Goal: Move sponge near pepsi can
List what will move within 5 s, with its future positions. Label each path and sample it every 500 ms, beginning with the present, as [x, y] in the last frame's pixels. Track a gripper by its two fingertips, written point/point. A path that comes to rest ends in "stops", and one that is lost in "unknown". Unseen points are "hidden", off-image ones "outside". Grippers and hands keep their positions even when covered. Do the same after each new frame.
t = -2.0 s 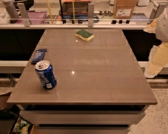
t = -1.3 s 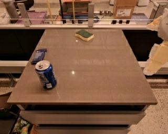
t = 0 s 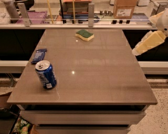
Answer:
robot gripper: [134, 53]/[149, 19] [127, 49]/[144, 21] [120, 44]/[137, 21] [114, 40]/[132, 20] [111, 38]/[128, 19] [110, 37]/[127, 20] [108, 37]/[124, 21] [102, 37]/[116, 23] [97, 37]/[111, 23] [94, 36]/[106, 23] [90, 36]/[102, 23]

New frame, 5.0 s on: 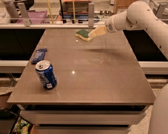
robot gripper: [90, 36]/[102, 23] [86, 36]/[98, 24] [83, 37]/[94, 25] [80, 38]/[91, 26] [78, 40]/[90, 28] [78, 41]/[88, 30] [79, 39]/[86, 33] stops

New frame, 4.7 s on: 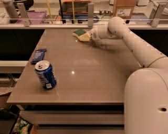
green and yellow sponge: [81, 35] [81, 35] [81, 35] [81, 35] [81, 35] [81, 35] [81, 35] [81, 35] [83, 33] [86, 30] [89, 29]
robot gripper: [80, 38]/[85, 33] [80, 38]/[85, 33] [80, 38]/[85, 33] [80, 38]/[85, 33] [80, 38]/[85, 33] [80, 38]/[85, 33] [80, 38]/[85, 33] [80, 38]/[85, 33] [81, 37]/[87, 31] [84, 34]/[90, 28] [87, 33]/[93, 26]

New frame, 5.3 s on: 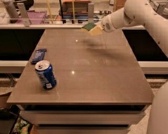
green and yellow sponge: [91, 29] [95, 29] [97, 33] [98, 38] [98, 44] [95, 51] [88, 58] [84, 65] [79, 72] [81, 74] [82, 76]
robot gripper: [90, 33]/[95, 25] [94, 34]/[101, 26] [97, 37]/[103, 29] [98, 43]/[104, 34] [99, 49]/[103, 39] [96, 56]/[99, 45] [90, 64]/[93, 52] [86, 71]/[88, 58] [81, 78]/[83, 65] [83, 81]/[85, 67] [84, 83]/[87, 69]

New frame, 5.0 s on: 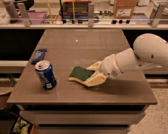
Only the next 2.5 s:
green and yellow sponge: [82, 76] [81, 77] [81, 77] [80, 77] stops
robot gripper: [84, 83]/[87, 69] [83, 84]/[86, 70] [83, 84]/[86, 70] [82, 84]/[85, 70] [85, 90]/[87, 67] [88, 96]/[88, 65]

